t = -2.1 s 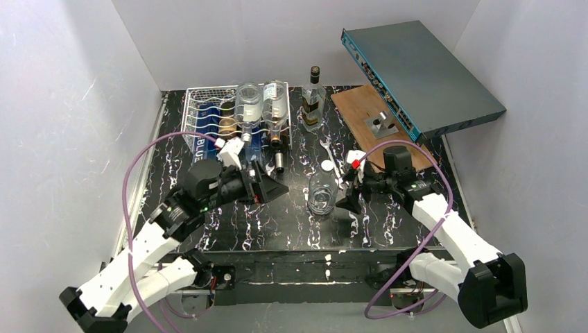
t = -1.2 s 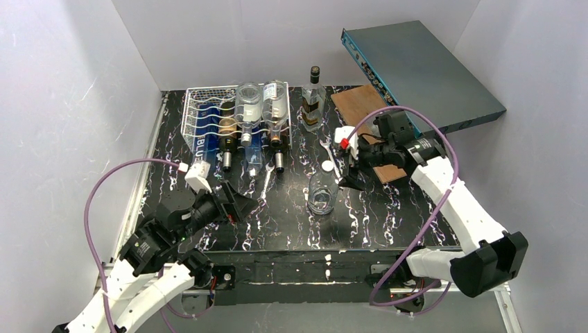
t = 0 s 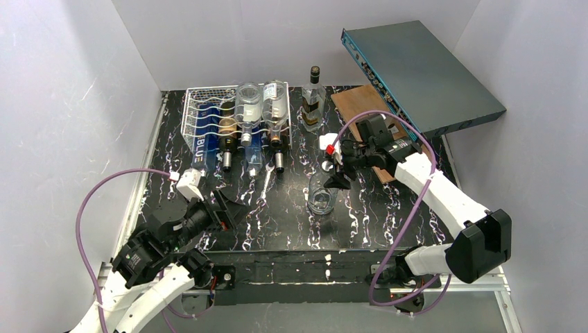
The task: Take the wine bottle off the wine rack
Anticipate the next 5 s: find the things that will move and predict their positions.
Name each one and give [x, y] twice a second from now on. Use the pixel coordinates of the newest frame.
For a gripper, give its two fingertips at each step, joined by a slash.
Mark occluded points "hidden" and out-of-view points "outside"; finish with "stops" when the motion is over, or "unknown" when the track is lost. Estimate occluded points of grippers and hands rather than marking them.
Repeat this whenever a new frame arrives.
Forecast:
clear round glass bottle: [322, 190] [322, 190] [321, 177] [318, 158] [314, 141] [312, 134] stops
left gripper: [249, 208]/[237, 202] [250, 209]/[238, 203] [250, 209]/[238, 203] [250, 209]/[238, 203] [250, 209]/[238, 203] [250, 207]/[238, 201] [251, 199]/[238, 189] [249, 190]/[239, 170] [252, 181]/[246, 157] [255, 171]/[251, 146] [255, 157]/[250, 133]
right gripper: [323, 183]/[341, 187] [322, 181]/[337, 182] [319, 164]/[332, 165] [314, 143]/[327, 145] [310, 126]/[322, 129] [311, 125]/[323, 130] [323, 140]/[336, 147] [337, 166]/[353, 175] [345, 185]/[364, 198] [349, 197]/[369, 211] [348, 200]/[367, 213]

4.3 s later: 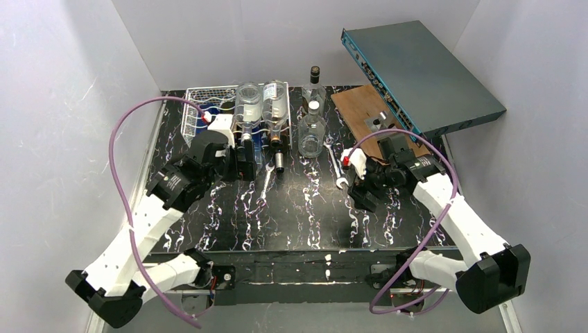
left gripper: [255, 176]/[251, 150] [255, 162]/[250, 138] [254, 148]/[249, 125] [254, 138]/[247, 120] [254, 134]/[242, 130] [254, 136]/[242, 135] [253, 136]/[241, 136] [251, 137]/[240, 137] [247, 139]/[236, 139] [243, 138]/[232, 139] [242, 136]/[230, 137]

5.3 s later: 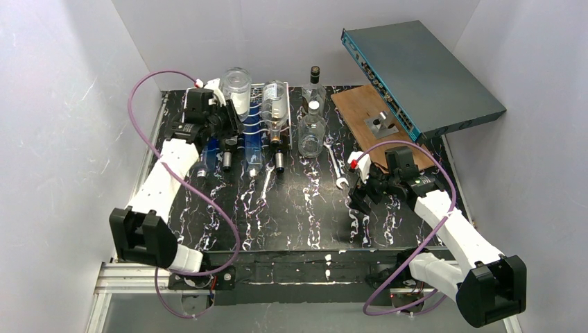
clear round bottle with label: [236, 98] [236, 113] [243, 140] [261, 162] [276, 180] [282, 191] [287, 202] [290, 203] stops
left gripper: [241, 134]/[228, 136] [245, 148]/[230, 149] [250, 172]/[233, 171] [263, 190]/[246, 185] [275, 206]/[261, 196] [277, 215]/[279, 205] [280, 224]/[297, 213] [285, 222]/[302, 210] [294, 218]/[304, 204] [302, 211]/[308, 196] [298, 210]/[306, 196]

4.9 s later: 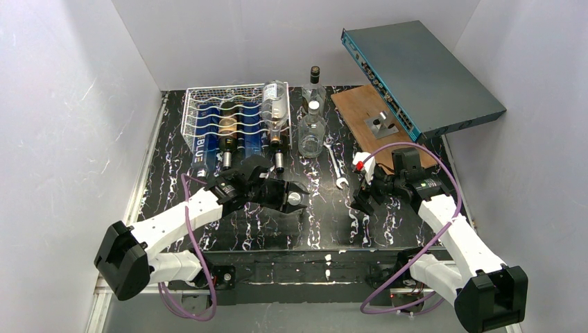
clear round bottle with label: [292, 201] [292, 202] [289, 204] [280, 206] [281, 214] [283, 214] [284, 212] [286, 209] [288, 205] [289, 200] [289, 199]
left gripper: [301, 208]/[308, 193] [288, 216]/[301, 205] [274, 221]/[291, 215] [258, 218]/[275, 220] [261, 220]/[277, 224] [263, 219]/[279, 224] [267, 218]/[283, 222] [270, 215]/[289, 218] [272, 208]/[295, 210] [264, 201]/[274, 199] [249, 204]/[236, 195]
right gripper: [350, 205]/[369, 214] [350, 207]/[369, 216] [349, 208]/[369, 217] [349, 208]/[369, 217] [349, 208]/[369, 217] [349, 208]/[369, 217] [349, 208]/[369, 217] [349, 208]/[369, 217] [349, 208]/[369, 217] [354, 209]/[375, 215] [355, 200]/[376, 202]

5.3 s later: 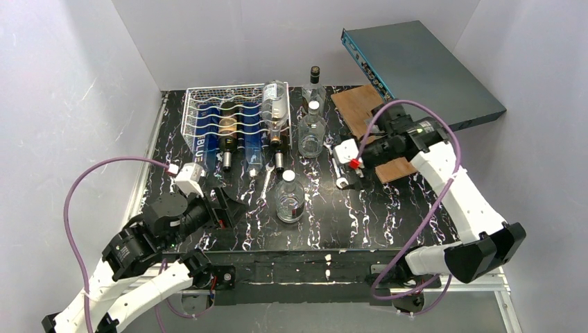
clear round bottle with label: [289, 199] [289, 199] [289, 199] [289, 199] [290, 199] [297, 195] [321, 176] [328, 163] [328, 153] stops
right gripper: [345, 185]/[365, 187] [302, 199]/[321, 196] [290, 194]/[309, 194] [284, 191]/[301, 192] [283, 190]/[298, 191] [291, 183]/[305, 185] [318, 159]/[332, 163] [324, 147]/[337, 152] [322, 139]/[336, 145] [322, 135]/[338, 144] [324, 130]/[344, 142]

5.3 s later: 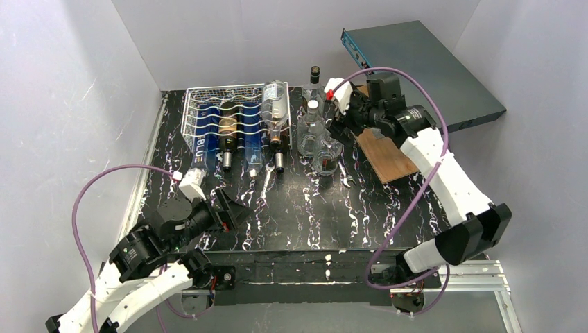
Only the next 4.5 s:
left gripper: [253, 211]/[240, 203] [260, 204]/[247, 196] [266, 197]/[254, 185] [275, 184]/[270, 161] [275, 152]/[271, 128] [279, 142]/[275, 119] [282, 139]/[277, 118] [282, 139]/[275, 125] [283, 139]/[273, 131] [283, 139]/[271, 136]
right gripper: [328, 130]/[347, 143] [345, 143]/[361, 158] [352, 165]/[370, 177] [352, 197]/[372, 208] [354, 202]/[374, 214] [356, 201]/[376, 212] stops

